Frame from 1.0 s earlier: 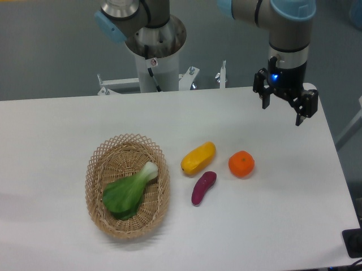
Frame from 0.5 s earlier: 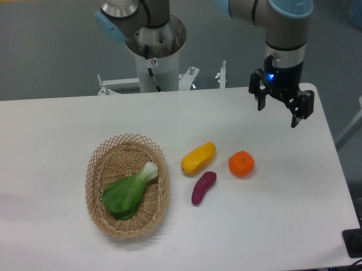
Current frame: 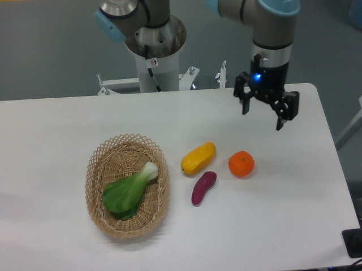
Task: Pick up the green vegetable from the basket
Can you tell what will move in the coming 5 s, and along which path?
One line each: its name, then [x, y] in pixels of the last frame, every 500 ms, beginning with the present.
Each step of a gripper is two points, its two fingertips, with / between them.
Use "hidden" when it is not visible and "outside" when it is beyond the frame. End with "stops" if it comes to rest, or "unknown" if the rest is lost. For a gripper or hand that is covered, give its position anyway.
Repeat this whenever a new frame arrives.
green bok choy: [128, 191] [128, 191] [128, 191] [128, 191] [128, 191] [128, 191] [126, 191] [127, 193] [127, 196] [138, 199] [175, 198]
gripper: [278, 127]/[247, 112] [233, 150]/[199, 139] [182, 176]/[150, 163] [158, 179]/[132, 162] [153, 179]/[130, 162] [152, 179]/[130, 162] [152, 183]/[131, 167] [148, 181]/[139, 174] [148, 182]/[140, 176] [154, 185]/[145, 179] [191, 182]/[179, 177]

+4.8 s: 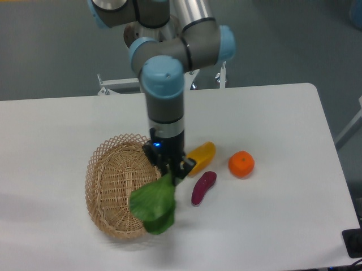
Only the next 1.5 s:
green bok choy: [155, 200] [215, 194] [232, 184] [250, 174]
gripper: [175, 184]/[163, 179] [231, 176]/[218, 172] [271, 157]/[257, 153] [274, 153]/[261, 149]

